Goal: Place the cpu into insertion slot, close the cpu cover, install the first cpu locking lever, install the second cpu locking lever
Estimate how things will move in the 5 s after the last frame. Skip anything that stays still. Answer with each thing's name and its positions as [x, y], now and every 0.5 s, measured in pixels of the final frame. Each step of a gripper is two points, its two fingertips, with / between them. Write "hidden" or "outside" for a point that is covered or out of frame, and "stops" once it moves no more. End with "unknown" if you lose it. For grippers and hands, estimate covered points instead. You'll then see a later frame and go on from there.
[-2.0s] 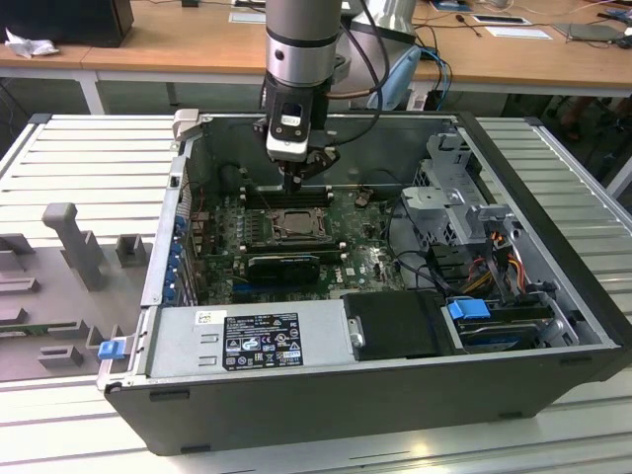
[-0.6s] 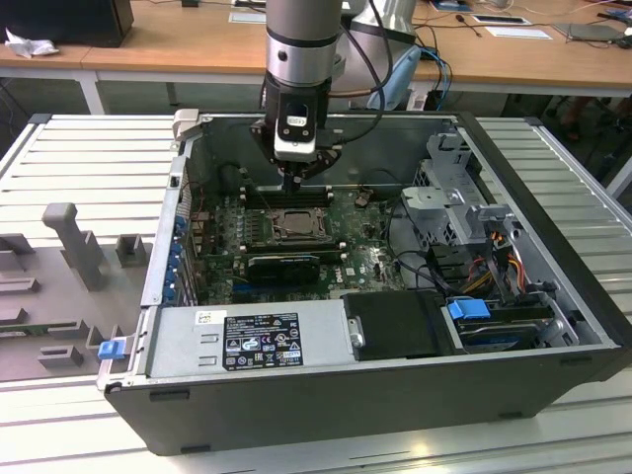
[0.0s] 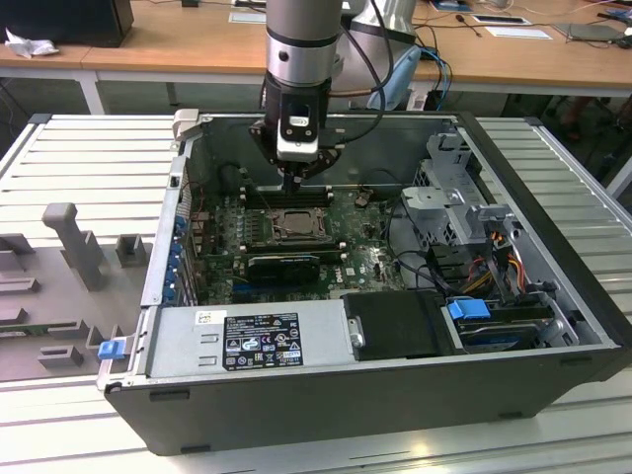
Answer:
gripper: [291, 193]/[291, 193] [291, 193]/[291, 193] [291, 193]/[291, 193] [291, 193]/[290, 193] [290, 193]/[290, 193] [290, 194]/[290, 194] [296, 194]/[295, 194] [295, 194]/[294, 194] [289, 195]/[288, 195] [285, 195]/[285, 195] [276, 195]/[276, 195]

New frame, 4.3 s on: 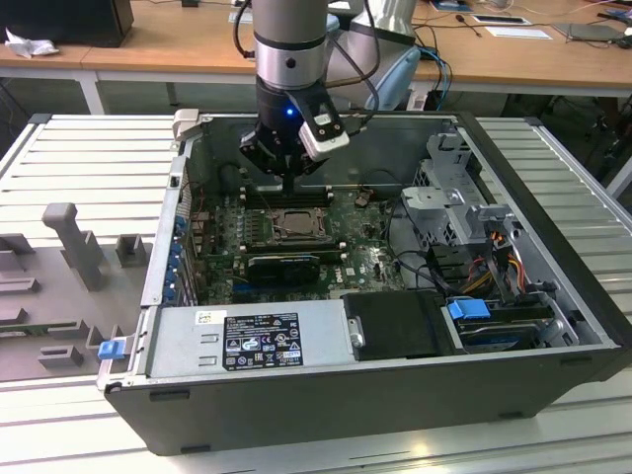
gripper: [288, 195]/[288, 195] [280, 195]/[279, 195] [269, 196]/[268, 196] [257, 197]/[257, 197] [250, 197]/[250, 197] [246, 195]/[245, 195] [244, 190]/[244, 190] [244, 189]/[244, 189] [246, 189]/[245, 189] [248, 189]/[247, 189] [252, 189]/[252, 189]

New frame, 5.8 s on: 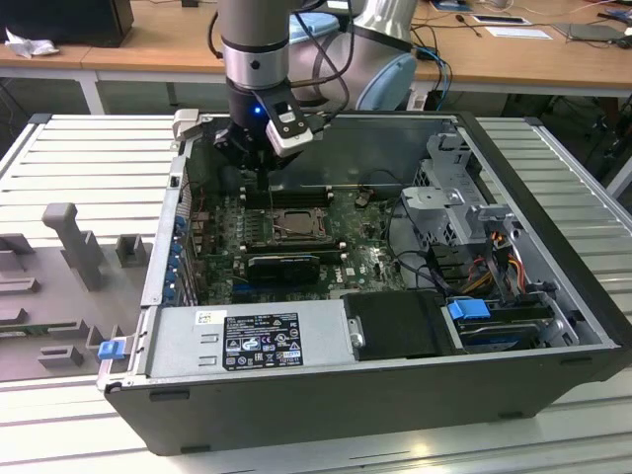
metal cpu locking lever: [271, 194] [286, 198] [292, 200] stops
gripper: [264, 189]/[263, 189] [275, 189]/[274, 189] [285, 189]/[285, 189] [285, 187]/[285, 187] [285, 188]/[285, 188] [287, 190]/[286, 190] [289, 191]/[289, 191] [290, 194]/[289, 194] [291, 196]/[290, 196] [294, 196]/[293, 196] [298, 197]/[298, 197]

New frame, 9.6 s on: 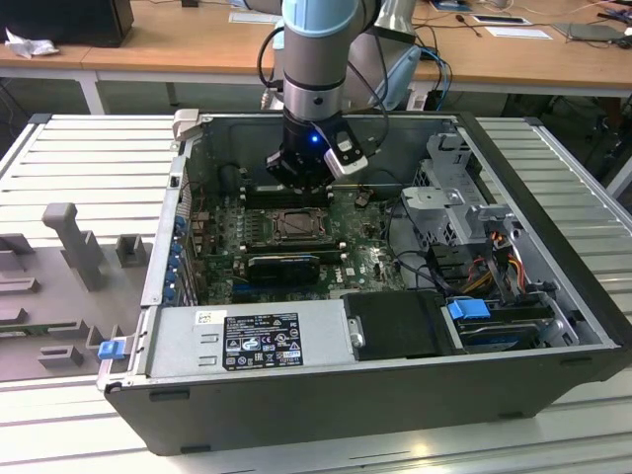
gripper: [306, 204]/[305, 204] [306, 205]/[305, 205] [306, 206]/[306, 206] [306, 205]/[306, 205] [307, 206]/[306, 206] [307, 198]/[307, 198] [308, 191]/[307, 191] [308, 192]/[307, 192] [308, 193]/[308, 193] stops

